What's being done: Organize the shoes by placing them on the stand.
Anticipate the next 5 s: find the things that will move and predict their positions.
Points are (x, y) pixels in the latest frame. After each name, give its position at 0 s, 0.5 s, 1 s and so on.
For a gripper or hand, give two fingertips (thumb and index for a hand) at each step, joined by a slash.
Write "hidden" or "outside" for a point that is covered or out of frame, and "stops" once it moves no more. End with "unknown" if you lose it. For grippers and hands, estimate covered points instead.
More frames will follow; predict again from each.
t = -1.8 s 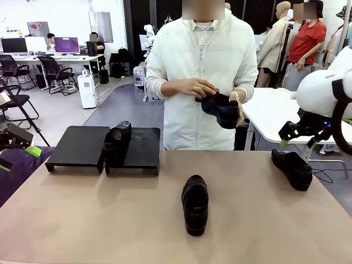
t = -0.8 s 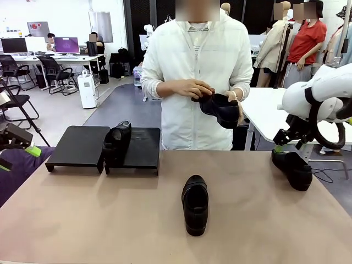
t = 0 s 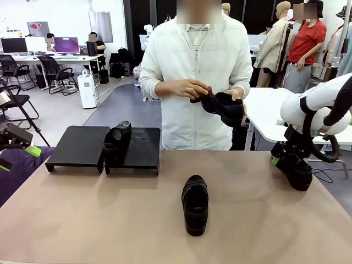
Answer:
black leather shoe: (293, 169) (293, 169) (291, 169) (311, 148) (332, 128) (335, 135) (343, 132) hidden hidden hidden hidden
black leather shoe: (223, 108) (218, 107) (213, 107) (214, 110) (216, 113) (228, 138) (235, 177) (237, 199) (239, 204) stops
red-brown shoe brush: (201, 95) (192, 87) (182, 91) (182, 91) (182, 91) (186, 92) (189, 95) (188, 97) (189, 96) hidden hidden
hand on the left: (203, 85)/(209, 90) (190, 82)/(195, 86) (179, 87)/(185, 95) (179, 88)/(185, 95) (179, 89)/(186, 96) (185, 90)/(191, 97) (186, 94)/(192, 100) (186, 96)/(192, 102) (187, 95)/(193, 102) (180, 104)/(184, 111) (168, 118)/(169, 126)
hand on the right: (233, 100)/(242, 121) (228, 99)/(236, 120) (223, 100)/(231, 119) (224, 102)/(232, 122) (224, 105)/(234, 124) (238, 131)/(247, 153) (245, 175)/(255, 197) (245, 183)/(252, 203) (244, 165)/(246, 180) outside outside
robot's right gripper: (294, 163)/(275, 162) (289, 164)/(277, 163) (285, 165)/(284, 165) (291, 153)/(290, 153) (330, 119)/(329, 118) (338, 126)/(337, 125) (323, 126)/(322, 125) outside outside (334, 109)/(333, 109) (223, 117)/(222, 117)

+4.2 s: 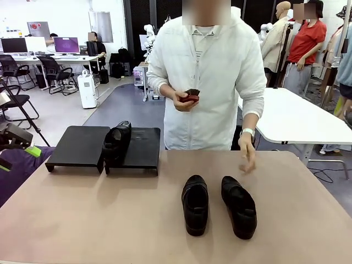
black leather shoe: hidden hidden hidden (218, 134) (175, 179) (159, 209) (163, 215) (162, 215) (157, 217) stops
hand on the left: (188, 95)/(194, 102) (175, 110)/(178, 117) (163, 124)/(163, 131) (151, 139)/(147, 146) outside (150, 140)/(146, 147) (150, 140)/(147, 148) (152, 141)/(148, 148) (152, 141)/(149, 148) (155, 141)/(152, 149) (158, 142)/(155, 151)
hand on the right: (244, 157)/(244, 171) outside outside outside (221, 149)/(224, 156) (219, 149)/(223, 157) (219, 150)/(223, 157) (220, 150)/(223, 157) (219, 150)/(222, 157) stops
robot's right gripper: outside (290, 106)/(289, 105) (204, 123)/(203, 122) (212, 124)/(211, 123) (154, 176)/(153, 176) (148, 200)/(147, 200) (156, 202)/(155, 202) (153, 203)/(150, 203) (157, 195)/(139, 192) (228, 157)/(205, 144) (324, 155)/(310, 133)

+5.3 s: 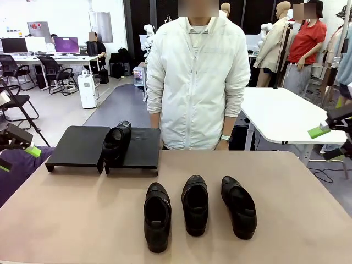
black leather shoe: (157, 217) (157, 217) (157, 217) (157, 217) (157, 217) (157, 217) (157, 217) (157, 217) (157, 217) (157, 217) (162, 212)
hand on the left: (160, 142)/(157, 151) (165, 145)/(162, 153) (170, 147)/(167, 154) (167, 148)/(164, 155) stops
hand on the right: (216, 150)/(219, 157) (218, 149)/(222, 156) (221, 149)/(225, 156) (224, 150)/(228, 157) (224, 150)/(228, 157) (224, 150)/(228, 157) (224, 150)/(228, 157) (223, 150)/(227, 157) stops
robot's left gripper: (37, 154)/(11, 165) (37, 154)/(11, 165) (37, 154)/(11, 165) (77, 155)/(49, 166) (158, 188)/(124, 193) (154, 187)/(120, 193) (150, 203)/(120, 206) (151, 218)/(122, 221) (149, 216)/(132, 218) (145, 217)/(142, 217) (151, 209)/(151, 209)

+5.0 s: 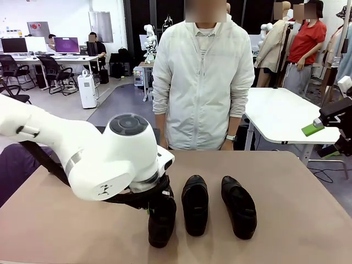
black leather shoe: (162, 212) (158, 190) (153, 168) (149, 160) (141, 136) (140, 136) (142, 134) (142, 133) (142, 138) (144, 142) (143, 143)
robot's left gripper: (151, 209)/(151, 209) (139, 163)/(138, 163) (133, 161)/(132, 161) (131, 158)/(130, 158) (128, 138)/(127, 138) (128, 139)/(128, 139) (129, 136)/(129, 136) (131, 135)/(130, 135) (131, 142)/(130, 142) (133, 145)/(133, 145) (133, 145)/(133, 145)

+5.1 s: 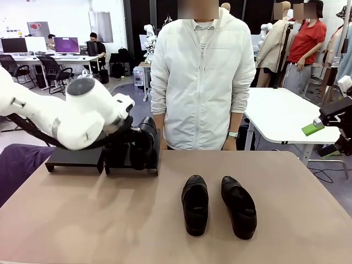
black leather shoe: (143, 143) (139, 137) (138, 133) (140, 137) (143, 139) stops
hand on the left: (167, 148)/(163, 155) (165, 148)/(162, 154) (164, 147)/(161, 154) (163, 147)/(160, 154) (163, 147)/(159, 154) stops
robot's left gripper: (133, 143)/(132, 143) (130, 134)/(130, 134) (130, 133)/(129, 133) (132, 136)/(131, 136) (146, 135)/(138, 138) (152, 130)/(135, 136) (152, 111)/(132, 116) (110, 107)/(89, 112) (41, 156)/(13, 167) (25, 176)/outside (26, 174)/outside

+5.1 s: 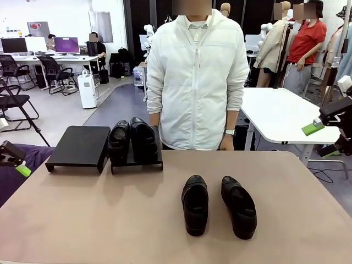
hand on the left: (160, 147)/(157, 153) (159, 147)/(156, 153) (156, 147)/(153, 154) (155, 149)/(152, 156) (159, 149)/(156, 156) (172, 148)/(168, 156) (173, 148)/(170, 156) (175, 148)/(171, 156) (173, 149)/(169, 156) (169, 149)/(166, 156) (169, 149)/(166, 156)
robot's right gripper: (319, 154)/(305, 132) (319, 154)/(305, 132) (286, 156)/(266, 145) (230, 191)/(205, 195) (226, 200)/(200, 203) (223, 209)/(196, 208) (223, 209)/(196, 206) (220, 207)/(194, 199) (217, 208)/(196, 201) (210, 208)/(201, 205) (209, 202)/(208, 202)

